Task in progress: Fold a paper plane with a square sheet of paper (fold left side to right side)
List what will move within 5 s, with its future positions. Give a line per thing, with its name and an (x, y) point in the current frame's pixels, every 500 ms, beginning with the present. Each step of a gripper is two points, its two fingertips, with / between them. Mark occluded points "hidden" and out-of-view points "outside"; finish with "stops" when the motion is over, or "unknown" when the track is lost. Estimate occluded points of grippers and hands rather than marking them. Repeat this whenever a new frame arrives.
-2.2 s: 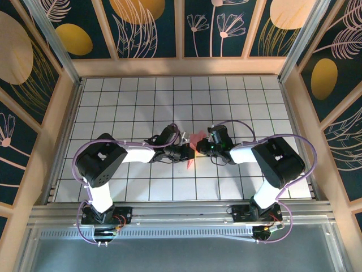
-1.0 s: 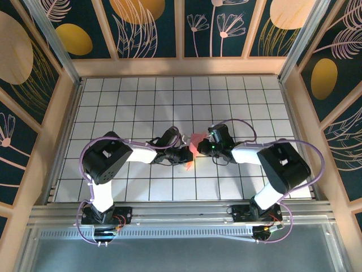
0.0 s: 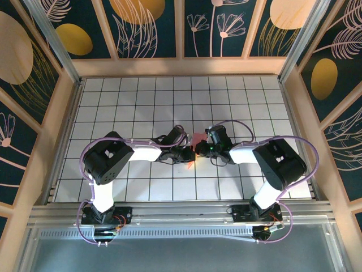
robot's right gripper: (196, 150)/(196, 150) (200, 147)/(200, 147) (206, 141)/(206, 141) (207, 134)/(208, 134) (201, 141)/(201, 141) (203, 137)/(203, 137) (210, 132)/(210, 132) (210, 131)/(210, 131) (197, 148)/(197, 148) (196, 151)/(196, 151) (196, 151)/(196, 151)

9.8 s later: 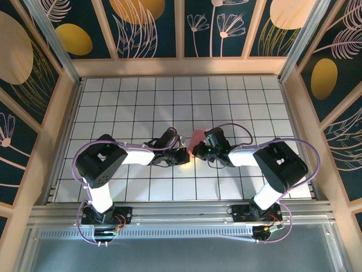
robot's right gripper: (193, 152)/(193, 152) (193, 150)/(193, 150) (195, 150)/(195, 150) (198, 143)/(198, 143) (195, 145)/(196, 145) stops

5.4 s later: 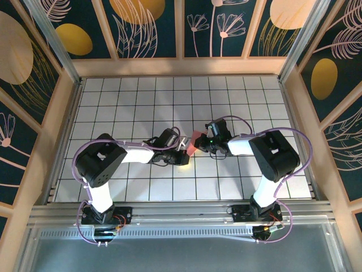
robot's left gripper: (188, 162)/(188, 162) (186, 163)/(186, 163) (184, 164)/(184, 164) (181, 166)/(181, 166) (171, 161)/(171, 161) (155, 140)/(165, 138) (144, 140)/(157, 135) (143, 140)/(156, 136) stops
robot's right gripper: (195, 146)/(195, 146) (195, 146)/(195, 146) (195, 146)/(195, 146) (195, 146)/(195, 146) (195, 145)/(195, 145) (193, 128)/(204, 130) (189, 133)/(203, 135) (189, 137)/(201, 139) (192, 142)/(200, 142) (195, 141)/(197, 141) (199, 135)/(199, 135)

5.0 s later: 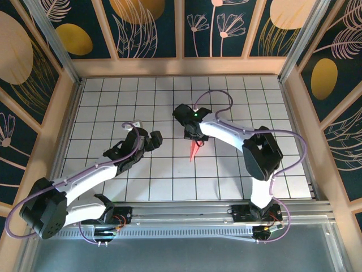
pink folded paper: (197, 138) (198, 130) (191, 135) (179, 144) (182, 146) (184, 146) stops
robot's left gripper: (140, 140)/(157, 135) (138, 140)/(153, 132) (134, 141)/(148, 132) (133, 142)/(148, 133) (133, 145)/(148, 136) (137, 147)/(152, 139) (141, 147)/(156, 139) (138, 143)/(152, 135) stops
robot's right gripper: (198, 136)/(198, 136) (203, 127)/(203, 127) (201, 132)/(201, 132) (183, 143)/(183, 143) (188, 144)/(188, 144) (190, 144)/(191, 145) (192, 145)/(197, 147) (189, 140)/(197, 141) (183, 150)/(192, 150) (183, 152)/(190, 152) (185, 154)/(189, 154)

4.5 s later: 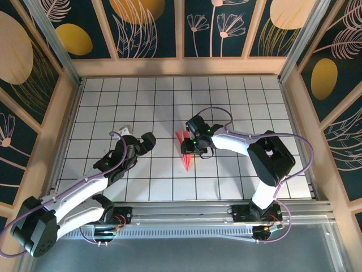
pink folded paper: (185, 146) (187, 146) (187, 136) (188, 126) (189, 116) (191, 114) stops
robot's left gripper: (136, 144)/(151, 136) (136, 144)/(151, 136) (135, 144)/(150, 136) (132, 144)/(148, 136) (127, 143)/(144, 137) stops
robot's right gripper: (184, 152)/(190, 152) (185, 154)/(189, 154) (185, 156)/(187, 156) (188, 140)/(188, 140) (190, 122)/(190, 122) (191, 122)/(191, 122) (192, 121)/(194, 121) (191, 121)/(196, 121) stops

